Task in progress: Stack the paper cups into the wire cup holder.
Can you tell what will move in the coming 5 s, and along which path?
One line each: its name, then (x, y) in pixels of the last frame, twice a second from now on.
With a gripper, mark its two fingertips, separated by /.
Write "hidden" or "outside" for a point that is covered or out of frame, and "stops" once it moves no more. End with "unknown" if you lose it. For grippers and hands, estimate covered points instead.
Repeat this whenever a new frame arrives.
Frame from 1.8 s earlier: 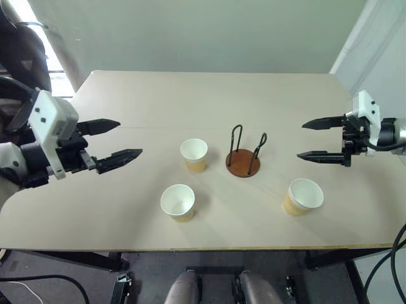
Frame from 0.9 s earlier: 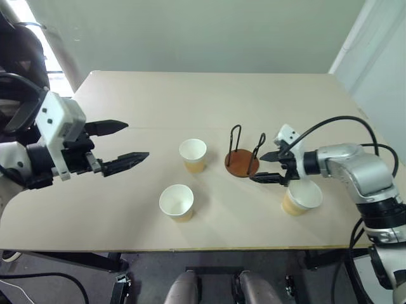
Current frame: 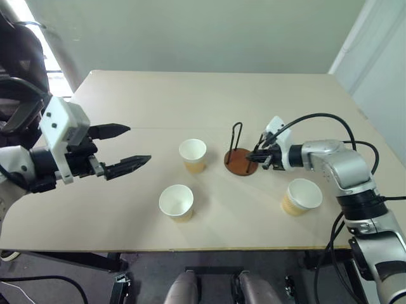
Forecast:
wire cup holder with wooden base: (243, 153) (237, 179) (234, 190) (233, 198) stops
paper cup: (303, 197) (303, 197) (303, 197) (303, 197) (303, 197) (303, 197) (303, 197) (303, 197) (303, 173) (304, 132) (258, 154)
left gripper: (131, 129)/(152, 156) (128, 127)/(149, 155) (131, 125)/(151, 154) (133, 125)/(153, 153) (135, 124)/(154, 152) (151, 136)/(159, 171) (162, 146)/(163, 185) (162, 147)/(163, 187) (158, 146)/(161, 187) (153, 146)/(157, 186) (155, 151)/(158, 191)
right gripper: (249, 155)/(246, 157) (249, 181)/(248, 184) (245, 192)/(245, 196) (243, 197)/(244, 207) (247, 188)/(252, 217) (284, 178)/(292, 216) (302, 186)/(309, 225) (303, 202)/(306, 231) (308, 181)/(304, 200) (315, 139)/(304, 151) (271, 158)/(264, 172)

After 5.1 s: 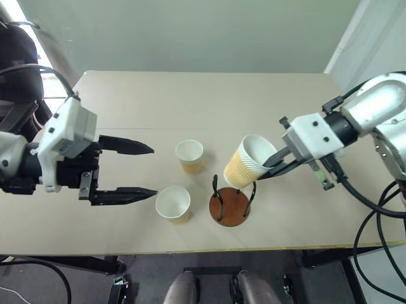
paper cup: (249, 161) (242, 173) (232, 189) (232, 191) (232, 193) (232, 193) (232, 193) (232, 193) (238, 193) (238, 193) (241, 193)
paper cup: (176, 203) (176, 203) (176, 203) (176, 203) (176, 203) (176, 203) (172, 207) (172, 208) (192, 125) (239, 135) (243, 155)
left gripper: (155, 152)/(158, 193) (153, 155)/(158, 196) (154, 156)/(159, 198) (162, 181)/(157, 221) (170, 205)/(156, 245) (178, 212)/(162, 249) (171, 220)/(167, 231) (170, 219)/(170, 225) (182, 128)/(189, 139) (231, 139)/(233, 151) (236, 159)/(236, 169)
right gripper: (263, 165)/(256, 179) (253, 177)/(250, 189) (239, 184)/(247, 196) (272, 156)/(276, 180) (305, 128)/(306, 165) (311, 127)/(310, 167) (315, 125)/(311, 165) (316, 122)/(312, 163) (325, 110)/(320, 153) (327, 118)/(320, 158) (334, 123)/(325, 163)

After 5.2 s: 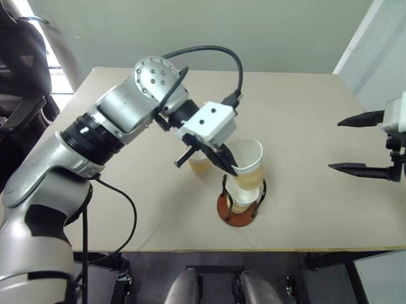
paper cup: (244, 163) (242, 170) (240, 175) (240, 182) (242, 189) stops
paper cup: (199, 156) (199, 156) (199, 156) (199, 156) (201, 155) (210, 153) (225, 150) (240, 148) (239, 172) (242, 167) (243, 175)
left gripper: (238, 167)/(237, 176) (235, 174)/(234, 182) (233, 178)/(232, 187) (240, 168)/(229, 186) (234, 150)/(214, 179) (211, 149)/(202, 173) (223, 151)/(219, 170) (234, 153)/(235, 168) (230, 176)/(231, 189) (235, 170)/(235, 182) (242, 177)/(231, 188)
right gripper: (337, 125)/(327, 165) (341, 131)/(337, 180) (341, 135)/(342, 193) (338, 136)/(340, 196) (335, 138)/(336, 194) (333, 137)/(334, 191) (338, 134)/(337, 187) (342, 131)/(339, 184) (353, 135)/(348, 190) (353, 137)/(348, 192) (351, 137)/(345, 192)

